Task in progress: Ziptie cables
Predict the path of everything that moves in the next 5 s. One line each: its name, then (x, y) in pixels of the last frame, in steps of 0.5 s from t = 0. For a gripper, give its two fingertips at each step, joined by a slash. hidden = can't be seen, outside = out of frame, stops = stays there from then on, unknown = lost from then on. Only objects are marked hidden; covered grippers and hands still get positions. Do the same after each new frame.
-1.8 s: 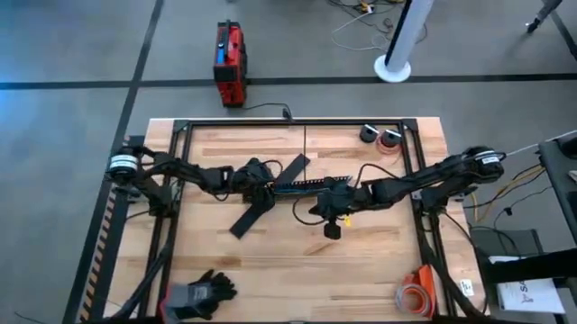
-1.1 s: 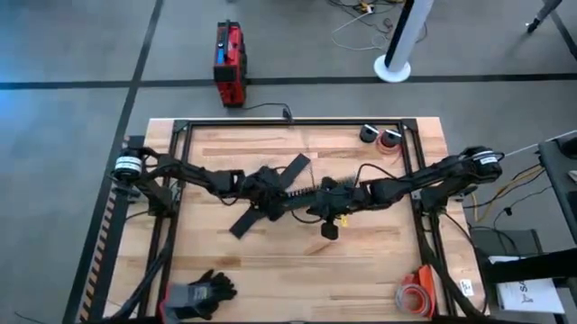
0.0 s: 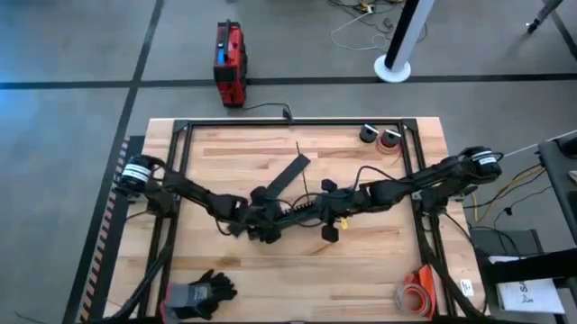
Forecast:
black zip tie: (304, 177) (296, 178) (296, 179) (294, 183) (293, 192) (293, 198) stops
right gripper: (316, 199)/(316, 212) (316, 198)/(316, 212) (305, 189)/(307, 202) (295, 191)/(298, 201) (291, 198)/(293, 205) stops

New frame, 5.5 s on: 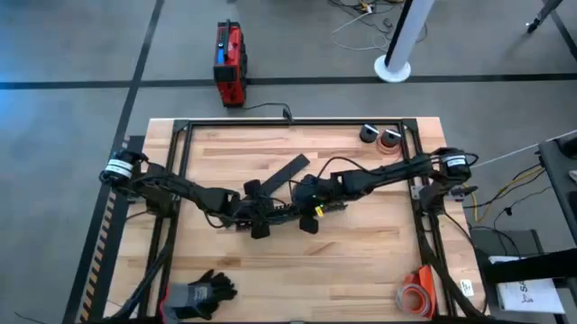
green and white cable bundle: (298, 213) (298, 213) (298, 213) (300, 213) (302, 213) (305, 211) (309, 209) stops

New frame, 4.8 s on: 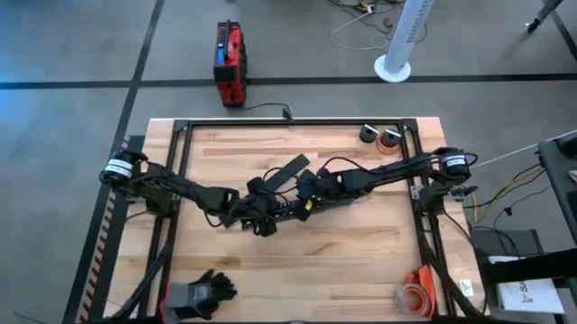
black zip tie: (301, 197) (305, 196) (306, 196) (308, 196) (310, 196) (315, 195) (320, 195) (324, 194) (326, 193) (325, 188) (321, 179)
right gripper: (298, 195)/(299, 198) (300, 197)/(302, 200) (300, 197)/(302, 200) (301, 198)/(303, 200) (303, 198)/(305, 201) (310, 198)/(312, 201) (317, 199)/(319, 201) (322, 199)/(323, 202) (323, 200)/(325, 203) (324, 198)/(326, 203) (322, 192)/(323, 200)

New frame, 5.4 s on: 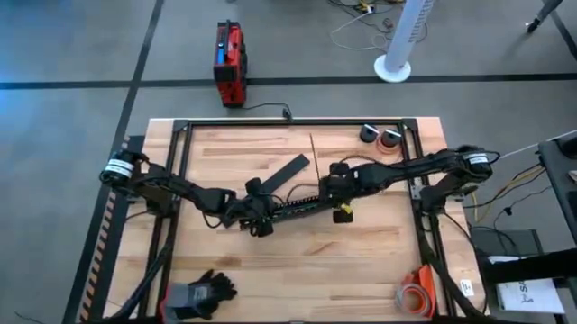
black zip tie: (317, 171) (315, 172) (316, 173) (320, 174) (324, 176) (318, 179) (310, 183) (302, 186) stops
left gripper: (272, 210)/(275, 221) (272, 210)/(275, 221) (272, 210)/(275, 221) (272, 210)/(275, 221) (272, 210)/(275, 221) (273, 208)/(276, 219) (274, 207)/(277, 218) (275, 205)/(278, 216) (276, 204)/(278, 216) (277, 202)/(278, 215) (279, 200)/(280, 214)
right gripper: (320, 188)/(322, 198) (318, 185)/(320, 192) (317, 182)/(320, 188) (318, 182)/(321, 186) (321, 183)/(323, 187) (316, 186)/(318, 189) (309, 188)/(312, 192) (302, 190)/(305, 194) stops

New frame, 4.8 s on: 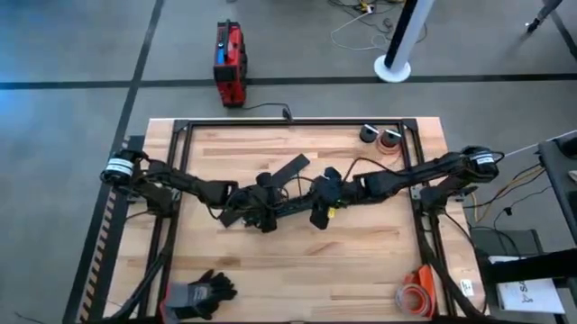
black slotted cable duct: (297, 206) (297, 207) (297, 207) (298, 207) (298, 207) (298, 207) (302, 221) (303, 224) (302, 223) (301, 220) (300, 218)
black zip tie: (301, 191) (301, 190) (300, 189) (300, 190) (301, 192) (302, 193) (300, 199) (299, 200) stops
green and white cable bundle: (307, 204) (307, 205) (306, 206) (306, 206) (306, 206) (306, 206) (308, 219) (308, 222) (308, 221) (307, 218) (306, 216)
left gripper: (278, 201)/(279, 215) (281, 198)/(281, 212) (284, 195)/(284, 209) (285, 194)/(285, 209) (286, 195)/(286, 209) (293, 197)/(293, 207) (294, 201)/(293, 213) (294, 208)/(291, 221) (293, 213)/(291, 227) stops
right gripper: (304, 195)/(306, 199) (303, 190)/(304, 195) (301, 185)/(302, 191) (300, 185)/(301, 190) (302, 190)/(304, 193) (301, 193)/(303, 197) (300, 195)/(301, 199) (299, 196)/(301, 199) (298, 198)/(300, 202) (296, 203)/(298, 207) (294, 206)/(296, 210)

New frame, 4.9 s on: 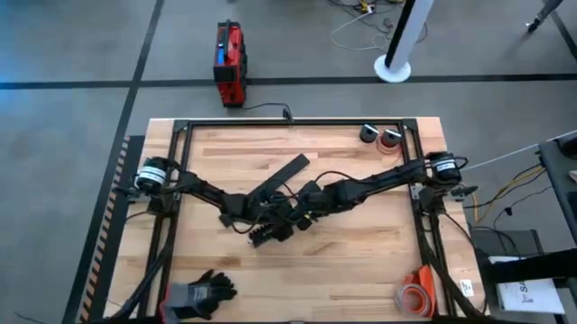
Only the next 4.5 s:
black zip tie: (295, 202) (294, 202) (294, 202) (294, 202) (294, 203) (294, 204) (298, 211) (302, 217) (305, 221) (307, 221)
right gripper: (294, 206)/(297, 211) (293, 205)/(296, 209) (292, 204)/(294, 208) (290, 201)/(293, 205) (288, 205)/(291, 211) (288, 203)/(290, 211) (297, 205)/(303, 211) (306, 206)/(315, 211) (314, 210)/(327, 213) (319, 216)/(336, 218)

